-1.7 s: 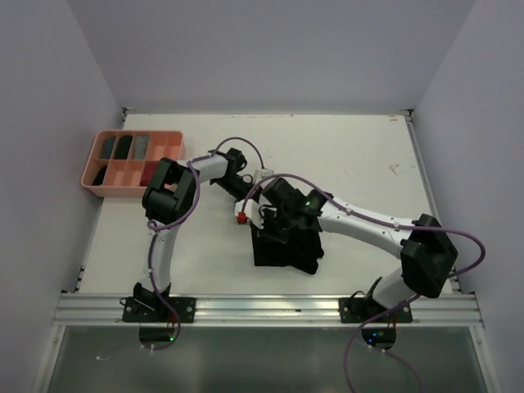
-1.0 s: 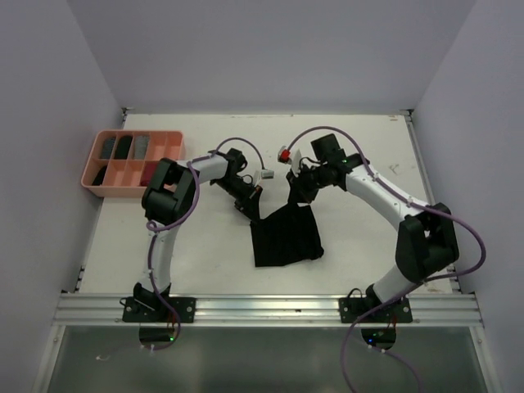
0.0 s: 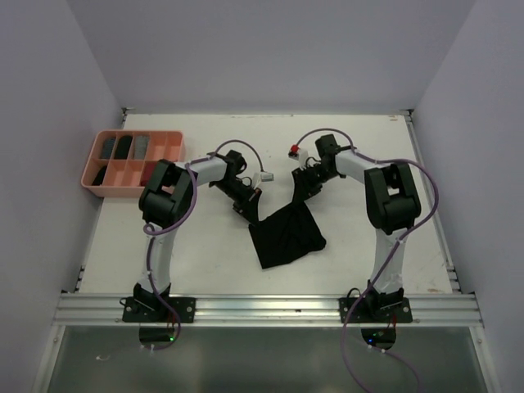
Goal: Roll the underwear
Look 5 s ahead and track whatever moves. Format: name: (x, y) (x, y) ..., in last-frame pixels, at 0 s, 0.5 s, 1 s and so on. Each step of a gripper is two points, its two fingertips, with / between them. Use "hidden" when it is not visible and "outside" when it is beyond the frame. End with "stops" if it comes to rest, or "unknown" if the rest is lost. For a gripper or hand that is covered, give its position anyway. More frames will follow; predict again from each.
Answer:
black underwear: (287, 236) (286, 236) (286, 236) (282, 230) (276, 219) (273, 217) stops
robot's left gripper: (258, 226)/(258, 226) (257, 227)/(257, 227) (257, 226)/(257, 226) (257, 226)/(257, 226) (243, 189)/(248, 196) (247, 221)/(250, 226) (251, 228)/(253, 229) stops
robot's right gripper: (293, 203)/(296, 201) (311, 188)/(319, 182) (317, 244)/(324, 233) (315, 244)/(317, 242) (300, 232)/(300, 232) (297, 232)/(298, 232) (299, 233)/(299, 233) (307, 229)/(307, 229) (308, 213)/(310, 212) (276, 199)/(283, 197) (288, 190)/(296, 188)

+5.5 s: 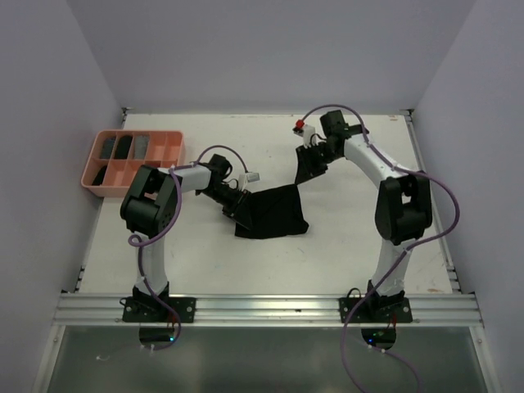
robot's left gripper: (249, 227)/(251, 228) (249, 227)/(251, 227) (250, 225)/(253, 228) (259, 184)/(264, 191) (254, 196)/(260, 200) (254, 196)/(260, 200) (254, 196)/(260, 200) (253, 196)/(259, 200) (252, 193)/(259, 198) (248, 186)/(256, 192) (246, 193)/(254, 199)
robot's right gripper: (295, 184)/(297, 183) (291, 225)/(294, 225) (302, 214)/(306, 213) (284, 171)/(289, 169) (281, 179)/(288, 176) (280, 185)/(286, 181) (289, 186)/(290, 186) (306, 178)/(306, 178) (293, 174)/(297, 174) (277, 180)/(283, 179) (280, 176)/(286, 174)

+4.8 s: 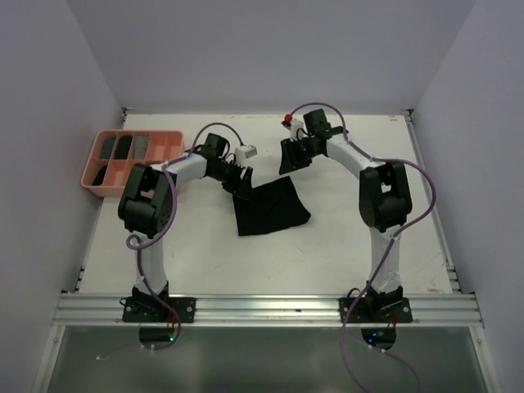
black underwear: (270, 207) (270, 207) (271, 206) (269, 205) (269, 205) (269, 205) (267, 205) (266, 205) (265, 201) (268, 196) (273, 194)
robot's left gripper: (246, 193)/(254, 199) (246, 193)/(254, 199) (246, 194)/(254, 199) (246, 191)/(257, 200) (233, 142)/(250, 159) (251, 206)/(259, 214) (249, 219)/(255, 220) (245, 194)/(252, 201) (243, 178)/(252, 185) (258, 231)/(262, 243) (244, 150)/(253, 161)
robot's right gripper: (280, 173)/(286, 171) (280, 180)/(282, 179) (289, 179)/(289, 178) (286, 173)/(291, 172) (290, 157)/(301, 153) (278, 204)/(285, 204) (283, 213)/(290, 216) (287, 197)/(292, 197) (291, 224)/(297, 224) (289, 170)/(299, 167) (277, 191)/(285, 188)

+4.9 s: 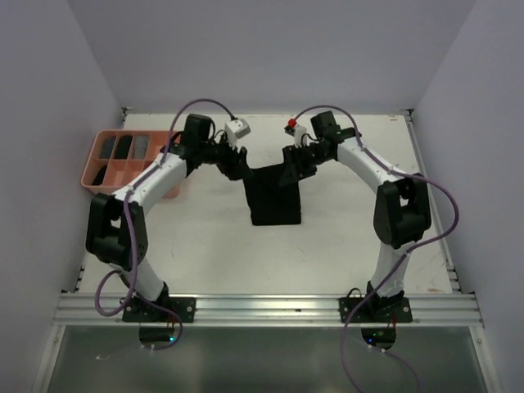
black underwear: (273, 194) (274, 197) (280, 205) (285, 210) (288, 212) (280, 219) (270, 226) (270, 226) (270, 226) (269, 227) (265, 234)
robot's left gripper: (245, 164)/(254, 176) (249, 161)/(258, 169) (244, 191)/(250, 198) (254, 219)/(258, 230) (252, 183)/(259, 192) (243, 211)/(251, 219) (224, 193)/(230, 209) (233, 240)/(229, 252) (244, 246)/(239, 257) (242, 250)/(241, 252) (238, 260)/(238, 260)
robot's right gripper: (280, 185)/(289, 182) (279, 216)/(287, 214) (290, 217)/(298, 212) (299, 191)/(309, 186) (304, 197)/(314, 194) (297, 208)/(307, 207) (284, 215)/(293, 212) (269, 204)/(273, 202) (261, 225)/(264, 224) (261, 229)/(264, 228) (255, 215)/(258, 213)

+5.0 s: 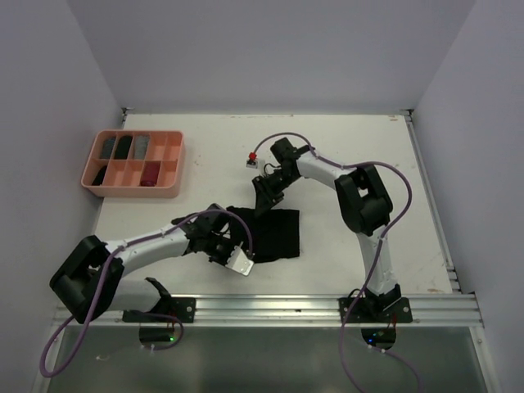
black underwear: (264, 235) (264, 235) (264, 235) (264, 235) (264, 235) (264, 235) (265, 243) (263, 247) (263, 243) (264, 238) (263, 233)
robot's left gripper: (238, 260)/(238, 260) (245, 245)/(241, 253) (245, 210)/(246, 220) (257, 204)/(261, 209) (258, 206)/(263, 210) (260, 211)/(264, 214) (262, 217)/(265, 219) (257, 226)/(261, 228) stops
robot's right gripper: (255, 216)/(258, 214) (264, 217)/(267, 215) (310, 236)/(310, 224) (281, 255)/(276, 239) (277, 261)/(271, 246) (274, 260)/(271, 253) (274, 262)/(274, 261) (276, 265)/(276, 265) (272, 244)/(272, 243) (273, 229)/(273, 229) (269, 226)/(269, 226)

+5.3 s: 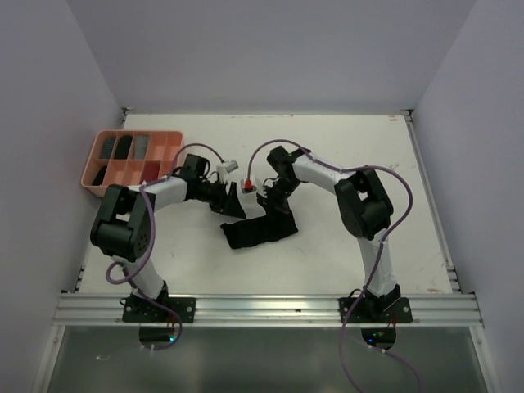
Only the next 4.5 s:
robot's left gripper: (239, 214)/(246, 217) (228, 197)/(234, 200) (238, 217)/(244, 221) (246, 223)/(247, 224) (244, 222)/(244, 222) stops
robot's right gripper: (269, 224)/(269, 224) (271, 228)/(271, 228) (271, 228)/(271, 228) (271, 229)/(271, 229) (273, 228)/(273, 223) (290, 211)/(295, 203) (285, 219)/(293, 210) (285, 223)/(291, 215) (287, 221)/(288, 221) (288, 218)/(288, 219)

